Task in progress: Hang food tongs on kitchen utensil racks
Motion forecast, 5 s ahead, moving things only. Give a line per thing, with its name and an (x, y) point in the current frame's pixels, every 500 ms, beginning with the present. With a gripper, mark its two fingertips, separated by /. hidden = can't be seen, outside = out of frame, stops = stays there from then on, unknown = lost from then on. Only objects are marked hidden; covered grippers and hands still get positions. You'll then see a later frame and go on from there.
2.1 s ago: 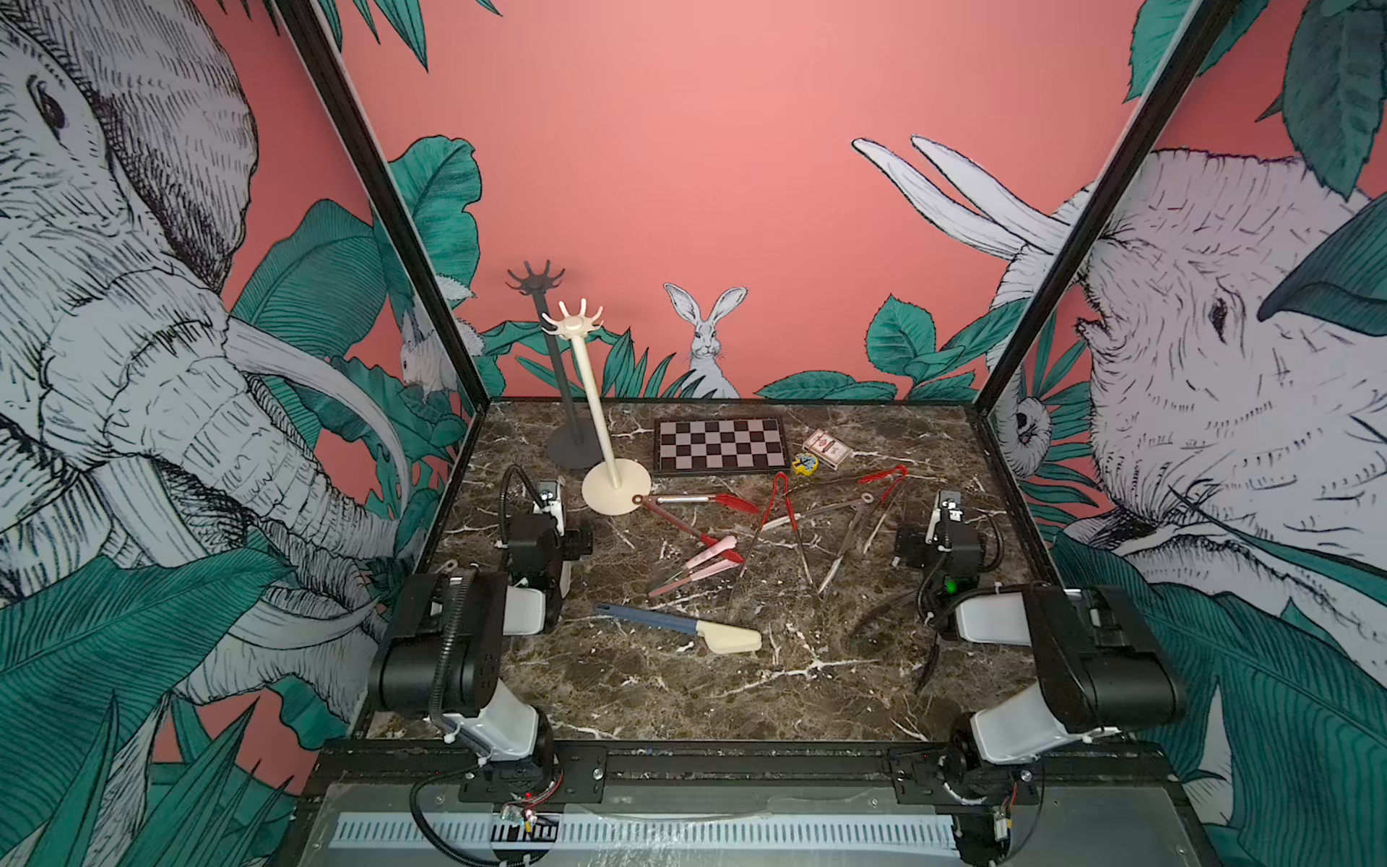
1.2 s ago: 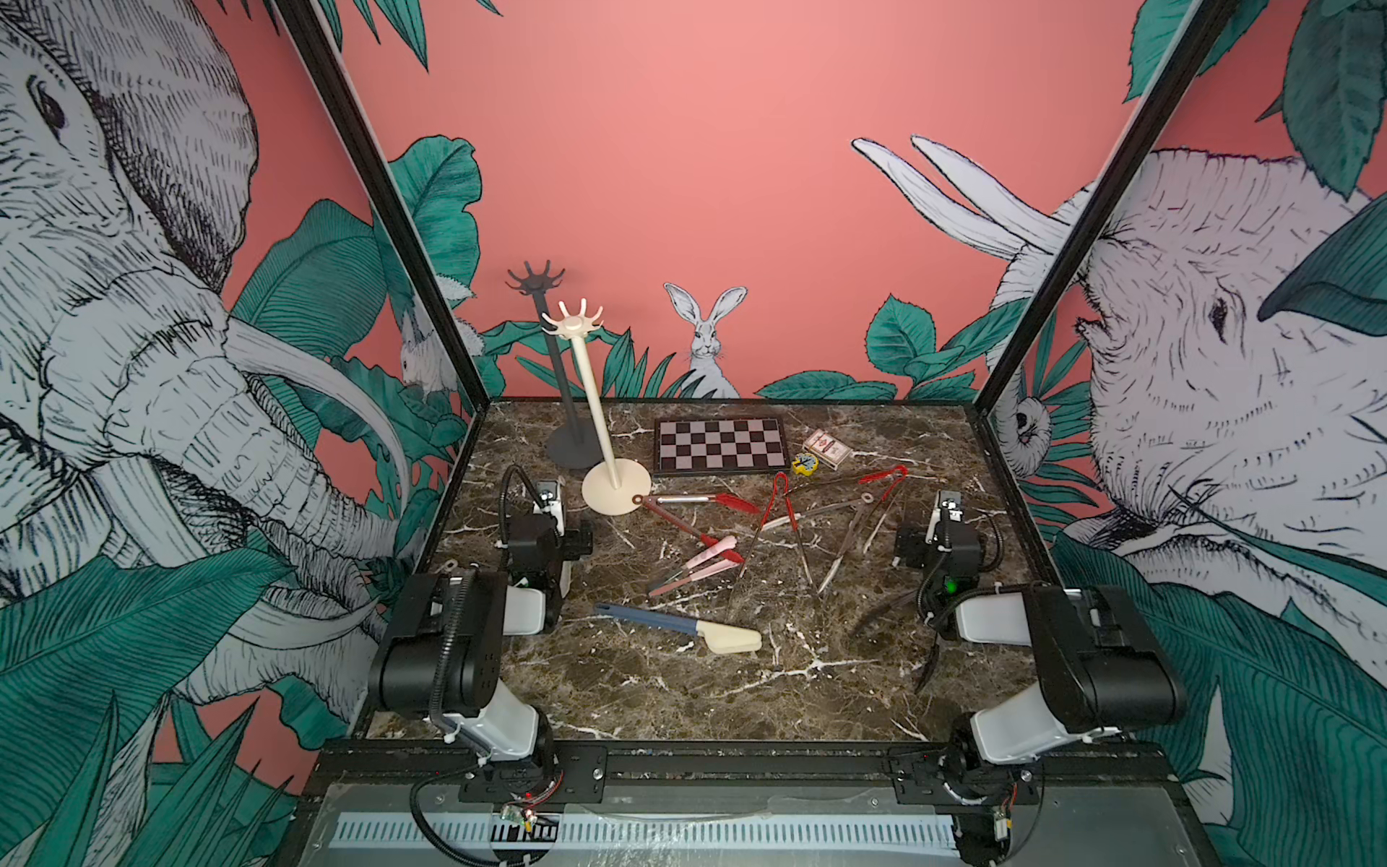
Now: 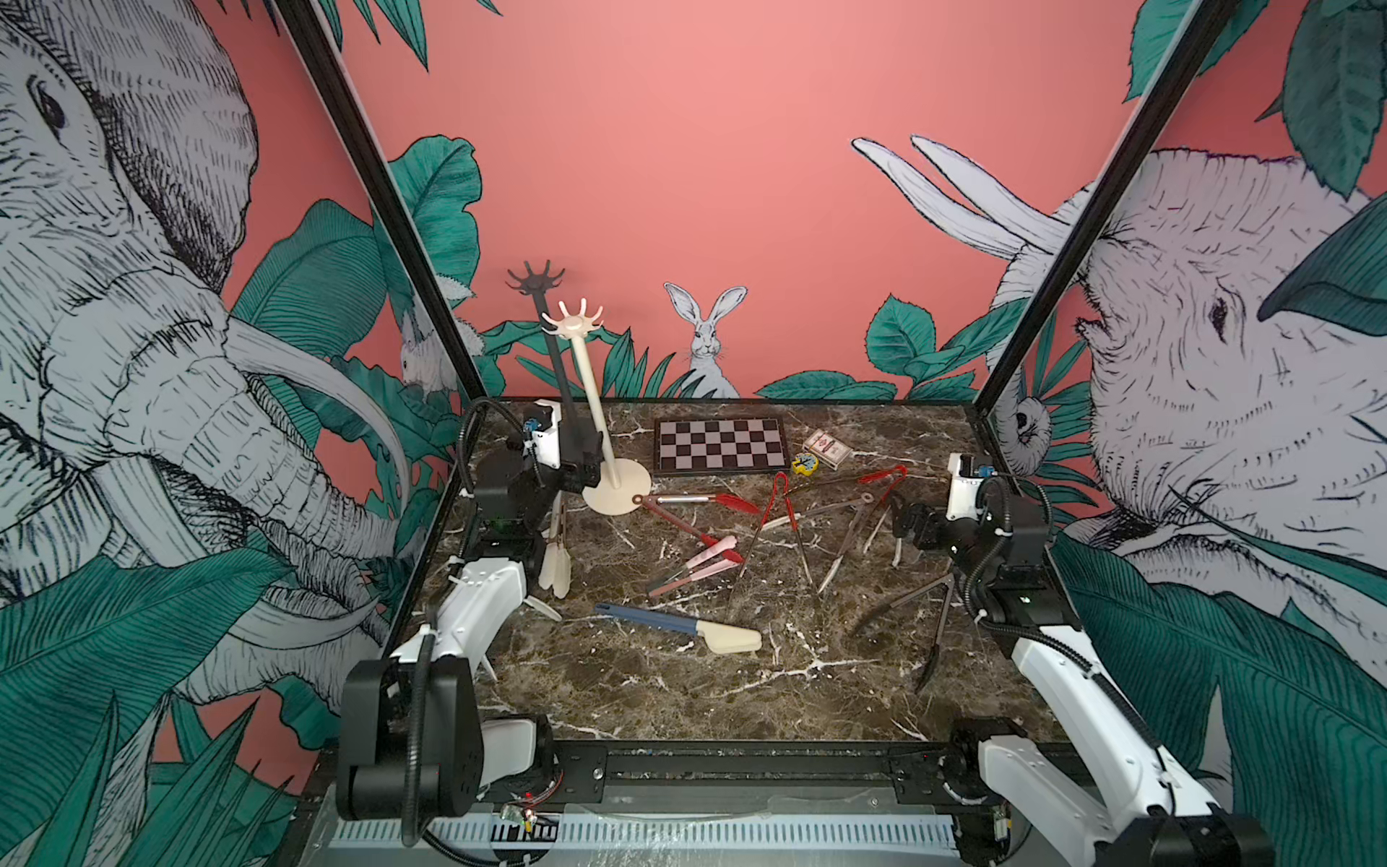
cream utensil rack: (598, 420) (598, 420) (598, 420) (598, 420) (598, 418) (605, 430) (639, 451) (665, 448) stops
red-tipped steel tongs: (704, 520) (704, 520) (704, 520) (704, 520) (704, 518) (711, 527) (729, 545) stops
pink-tipped small tongs: (698, 568) (698, 568) (698, 568) (698, 568) (698, 568) (709, 569) (734, 574) (721, 570) stops
left gripper: (589, 449)/(600, 429) (591, 427)/(605, 407) (592, 405)/(609, 386) (592, 397)/(607, 377) (594, 397)/(607, 377) (601, 404)/(615, 385) (635, 422)/(653, 400) (666, 416)/(685, 393) (678, 406)/(702, 380) (678, 412)/(704, 386) (659, 429)/(680, 401)
right gripper: (893, 514)/(889, 490) (891, 512)/(886, 487) (889, 509)/(884, 483) (889, 509)/(884, 483) (889, 509)/(884, 483) (890, 509)/(886, 483) (886, 509)/(882, 483) (885, 510)/(880, 484) (879, 512)/(872, 486) (869, 518)/(860, 492) (830, 529)/(819, 505)

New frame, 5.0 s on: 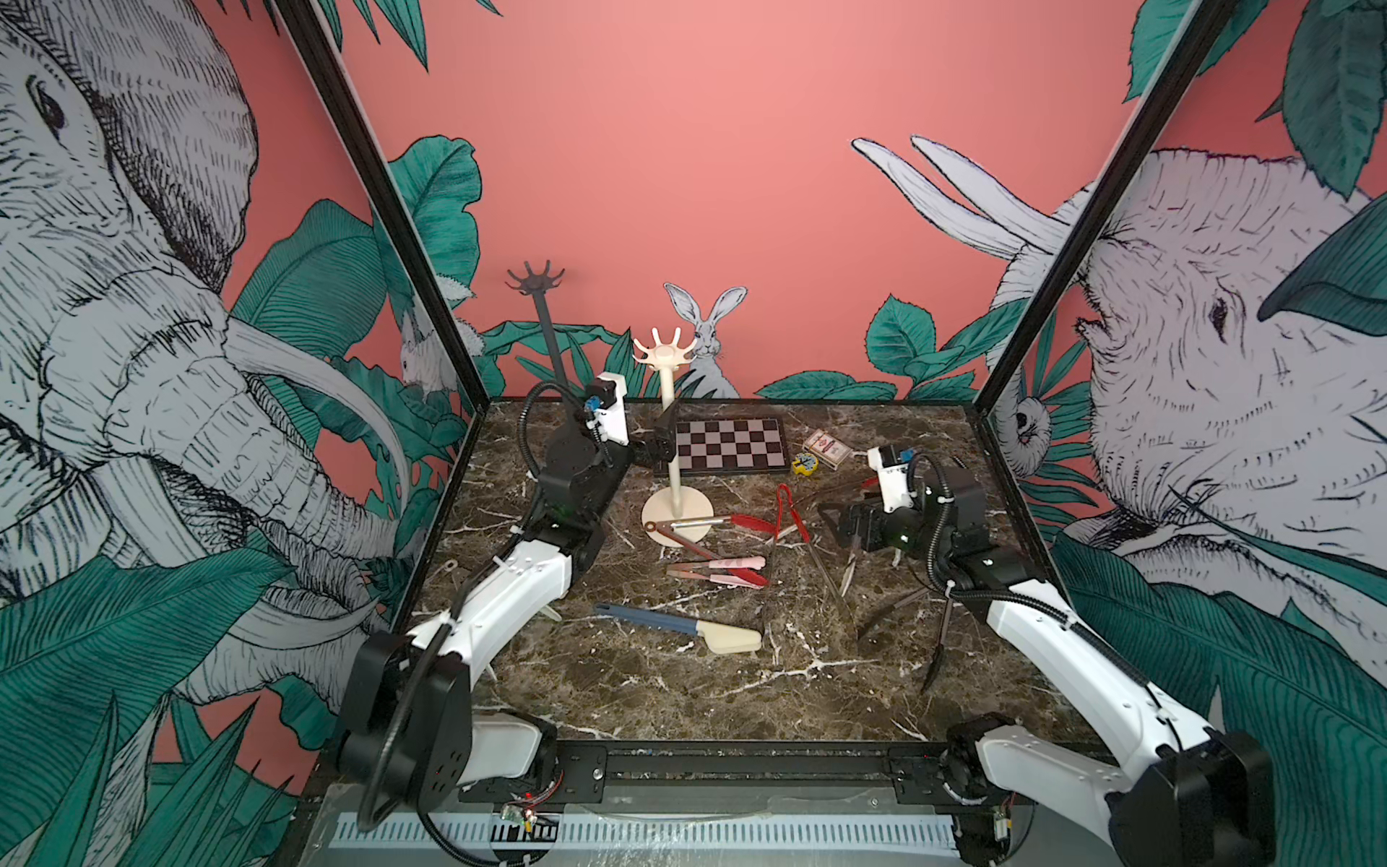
red-tipped steel tongs: (720, 542) (720, 542) (720, 542) (720, 542) (720, 541) (720, 540) (719, 540) (717, 538) (713, 529) (709, 512) (713, 512)
left gripper: (659, 429)/(680, 401) (631, 499)/(642, 470) (620, 557)/(631, 529) (604, 574)/(619, 543) (597, 572)/(610, 538) (591, 572)/(602, 538) (587, 572)/(600, 538) (585, 572)/(598, 537) (585, 570)/(598, 535) (579, 561)/(592, 525) (575, 548)/(590, 509)
right gripper: (830, 529)/(819, 505) (755, 539)/(758, 519) (705, 546)/(712, 527) (697, 546)/(708, 527) (695, 546)/(706, 529) (693, 546)/(702, 531) (692, 547)/(700, 534) (693, 548)/(702, 535) (691, 538)/(700, 525) (685, 517)/(694, 506) (691, 517)/(699, 506)

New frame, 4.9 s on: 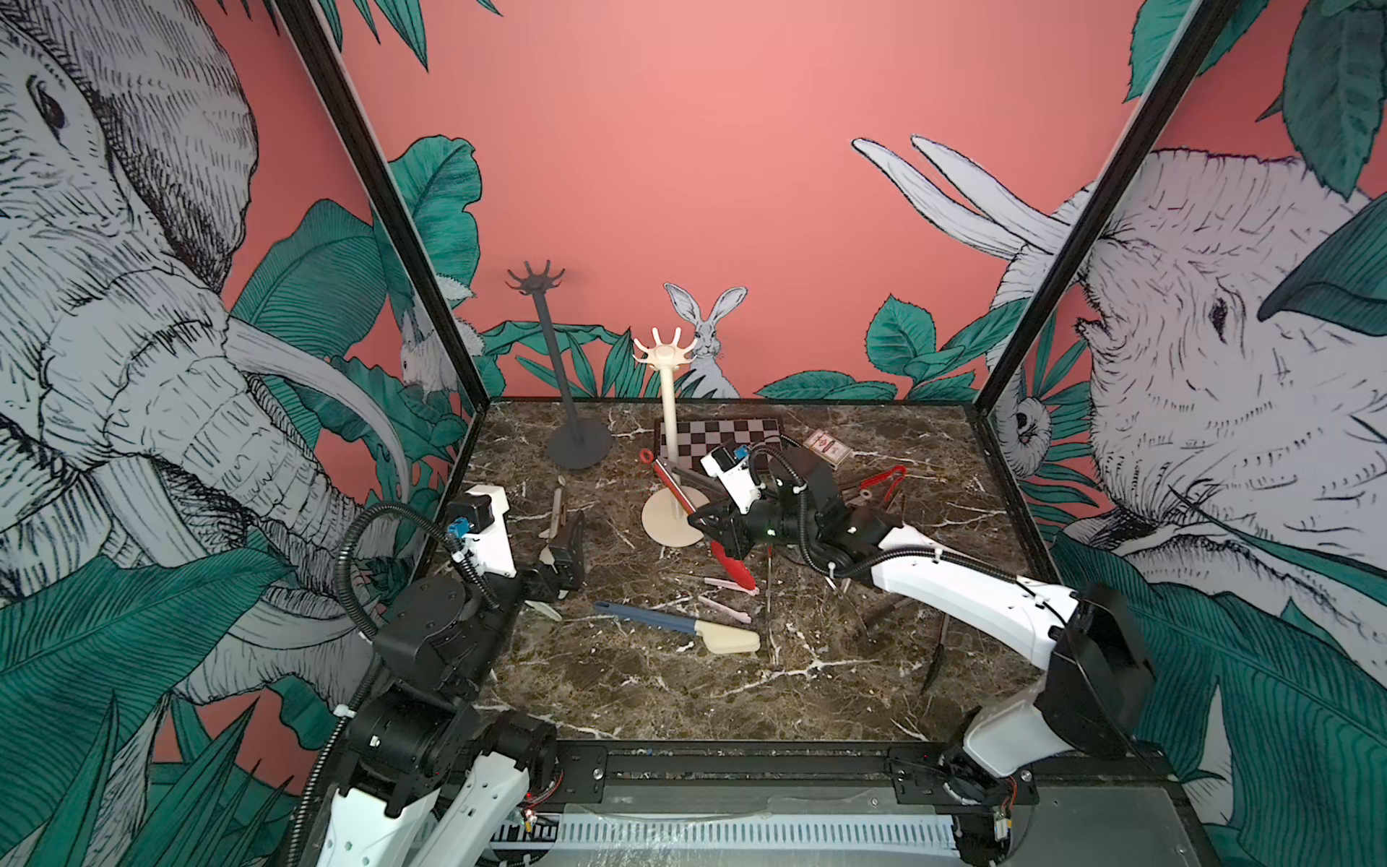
red-tipped steel tongs: (711, 516) (724, 496) (729, 476) (734, 456) (737, 443) stops
left gripper: (570, 551)/(583, 512) (594, 535)/(620, 499) (595, 529)/(626, 492) (597, 522)/(631, 485) (596, 518)/(633, 482) (593, 518)/(630, 483) (592, 518)/(628, 482) stops
right gripper: (687, 520)/(696, 509) (707, 503)/(713, 492) (712, 479)/(719, 469) (718, 455)/(725, 445) (722, 439)/(728, 430) stops

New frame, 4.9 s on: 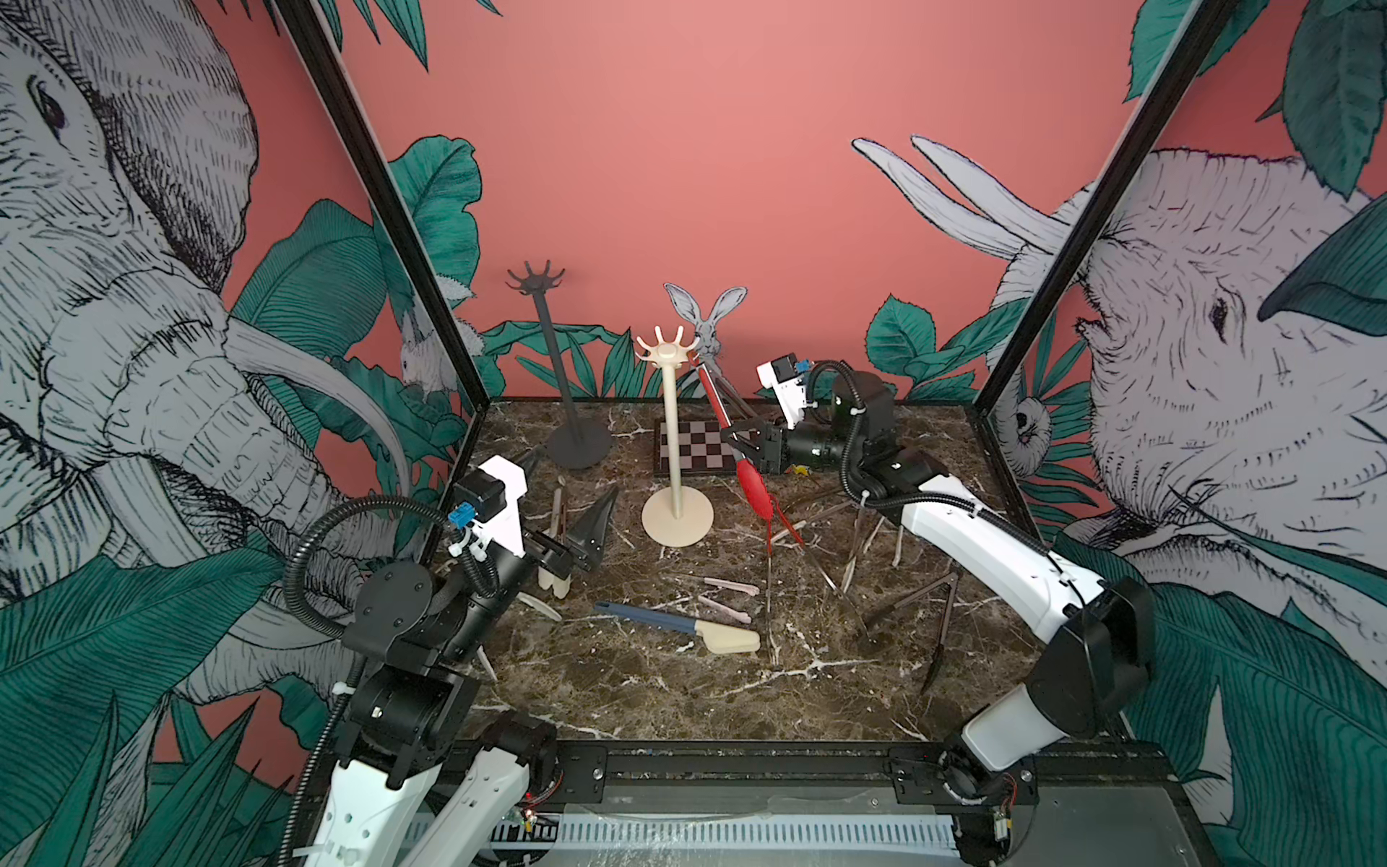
red-tipped steel tongs: (737, 444) (737, 444) (695, 435) (699, 438) (671, 430) (680, 432) (686, 434) stops
left gripper: (581, 520)/(618, 481) (581, 520)/(618, 481) (581, 519)/(612, 481) (584, 523)/(608, 489) (592, 550)/(609, 518) (615, 599)/(632, 571) (632, 630)/(649, 604) (640, 634)/(656, 608) (647, 632)/(660, 607) (658, 620)/(671, 595) (668, 606)/(679, 585)
right gripper: (724, 440)/(730, 431) (724, 442)/(730, 429) (725, 462)/(732, 441) (734, 481)/(743, 458) (726, 512)/(738, 494) (718, 533)/(730, 514) (713, 546)/(726, 527) stops

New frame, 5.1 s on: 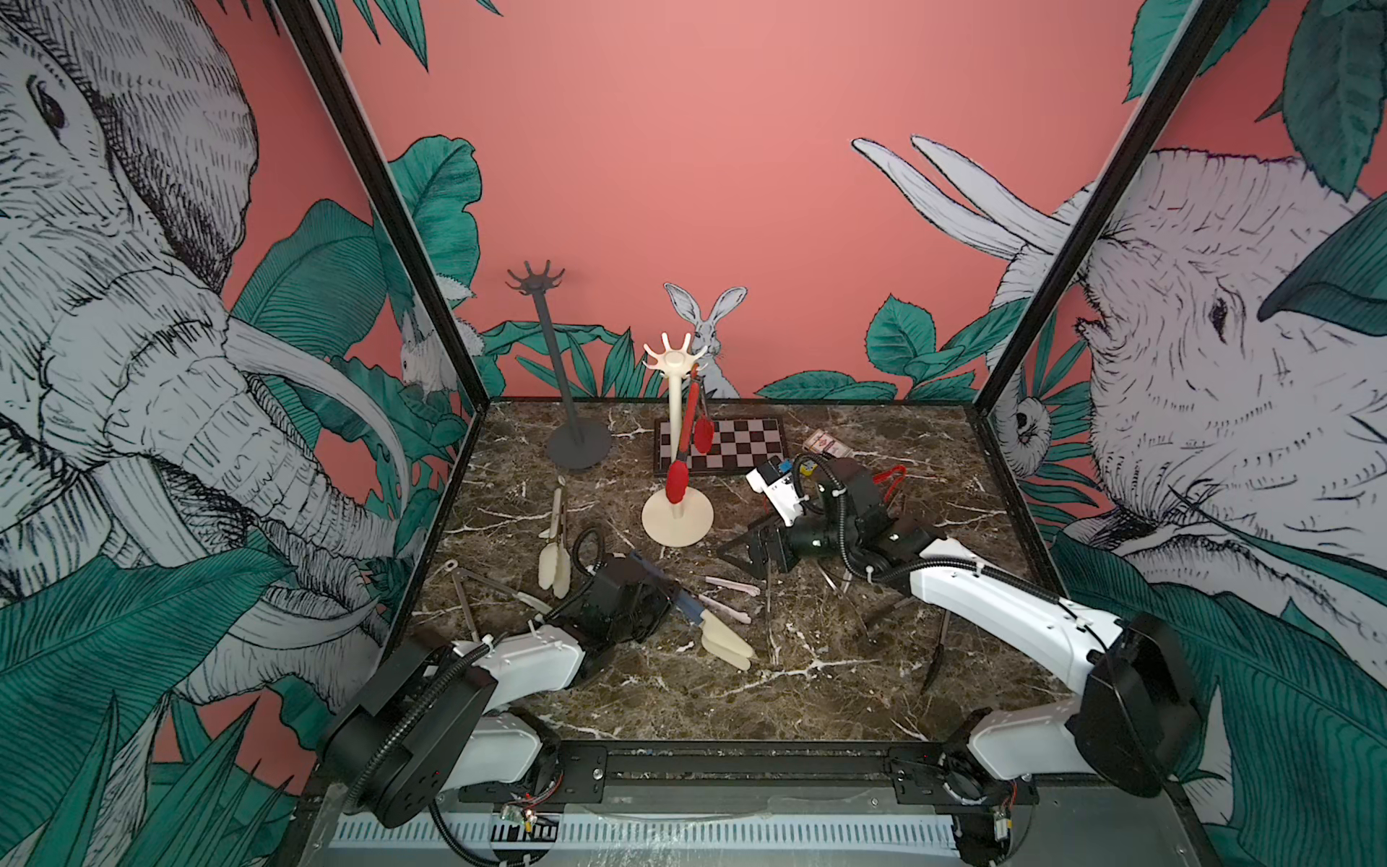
blue tongs with cream tips: (691, 609) (693, 607) (695, 605) (696, 604) (693, 600) (679, 583) (660, 559) (647, 524) (647, 491) (650, 470) (654, 452)
left gripper: (670, 603)/(680, 583) (675, 601)/(686, 580) (679, 599)/(690, 577) (680, 597)/(691, 577) (678, 591)/(689, 574) (667, 577)/(678, 560) (652, 558)/(665, 540) (640, 529)/(655, 512) (643, 501)/(657, 484) (649, 479)/(662, 462) (654, 457)/(667, 442)

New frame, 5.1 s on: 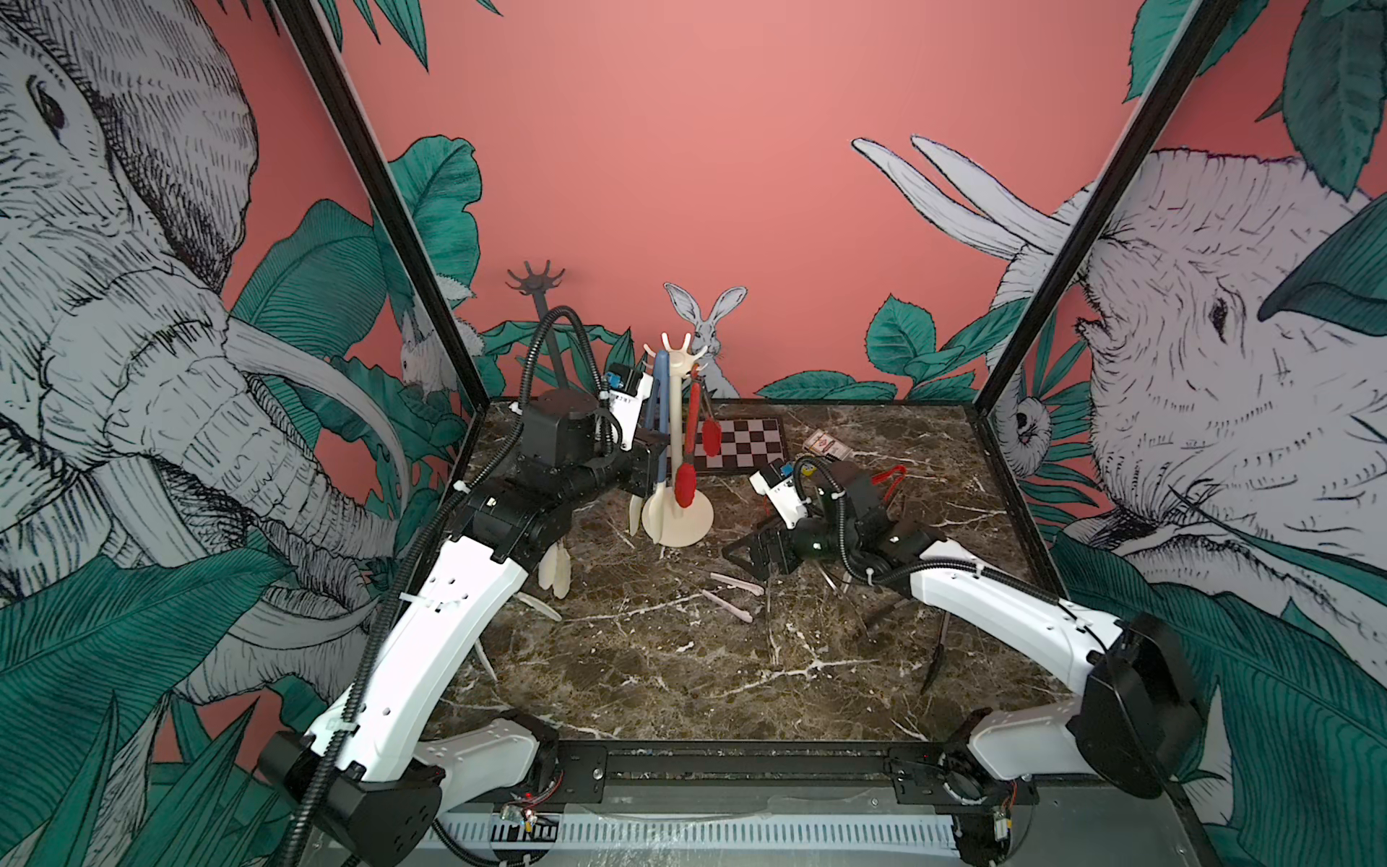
left gripper: (655, 453)/(668, 438) (652, 440)/(665, 425) (657, 438)/(670, 423) (656, 441)/(669, 426) (654, 447)/(668, 429) (651, 450)/(667, 419) (639, 450)/(655, 415) (613, 469)/(630, 433) (581, 507)/(596, 470) (584, 527)/(603, 489) (592, 541)/(612, 506)
right gripper: (720, 555)/(732, 535) (720, 555)/(732, 535) (720, 555)/(732, 535) (722, 550)/(735, 531) (722, 548)/(735, 531) (727, 548)/(740, 531) (742, 559)/(754, 544) (750, 568)/(760, 552) stops

